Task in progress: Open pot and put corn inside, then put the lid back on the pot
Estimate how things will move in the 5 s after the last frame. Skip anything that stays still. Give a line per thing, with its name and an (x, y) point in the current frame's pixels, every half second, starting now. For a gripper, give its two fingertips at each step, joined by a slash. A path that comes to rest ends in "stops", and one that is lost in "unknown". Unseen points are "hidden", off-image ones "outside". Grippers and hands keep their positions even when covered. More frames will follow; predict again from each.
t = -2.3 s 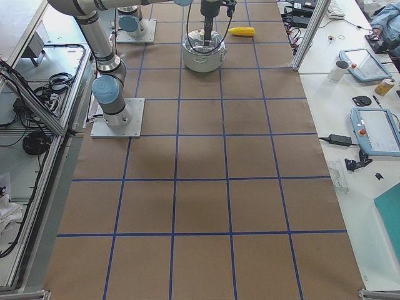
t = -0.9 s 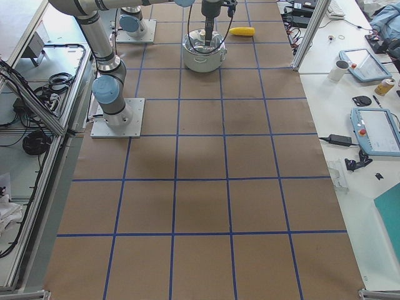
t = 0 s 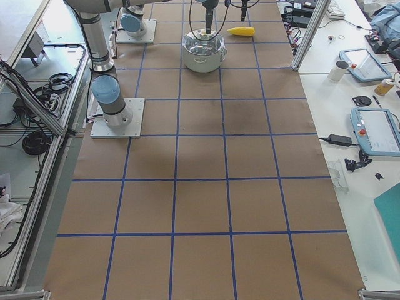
yellow corn cob: (241, 31) (241, 31) (241, 31) (241, 28) (241, 24) (238, 10) (233, 4) (226, 8) (219, 13) (210, 25) (205, 34)
robot's left gripper: (242, 15)/(242, 22) (243, 24)/(243, 31) (243, 29)/(243, 36) (242, 33)/(242, 38) (241, 27)/(241, 31) (238, 13)/(238, 16) (233, 4)/(233, 7) (227, 7)/(228, 9) (220, 18)/(220, 20) (213, 29)/(213, 32) (207, 40)/(207, 43)
robot's right gripper: (210, 23)/(209, 34) (209, 26)/(207, 35) (207, 29)/(206, 38) (206, 32)/(204, 41) (204, 36)/(204, 42) (205, 36)/(204, 41) (207, 29)/(206, 34) (212, 29)/(212, 35) (209, 33)/(210, 39) stops

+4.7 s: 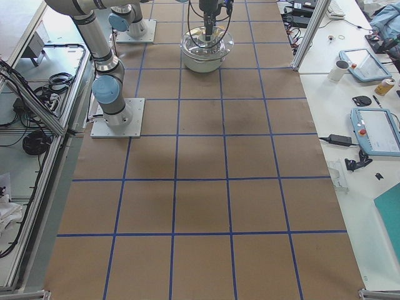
glass pot lid: (207, 43) (207, 43) (206, 43) (206, 43) (206, 43) (206, 40) (206, 34) (205, 35) (204, 37) stops
yellow corn cob: (205, 31) (205, 37) (204, 44) (204, 49) stops
robot's left gripper: (210, 35)/(210, 38) (205, 43)/(206, 46) (205, 43)/(205, 47) (204, 36)/(205, 45) (212, 20)/(212, 28) outside/(223, 3) outside outside outside stops

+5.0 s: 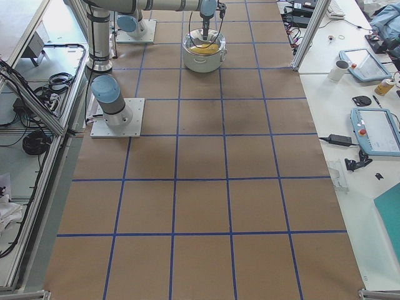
robot's right gripper: (205, 36)/(205, 41) (205, 35)/(204, 40) (203, 34)/(203, 39) (204, 35)/(204, 40) (204, 36)/(203, 41) (206, 36)/(205, 41) (206, 36)/(206, 41) (206, 35)/(206, 42) (210, 30)/(209, 40) (214, 28)/(213, 40) (209, 32)/(208, 45)

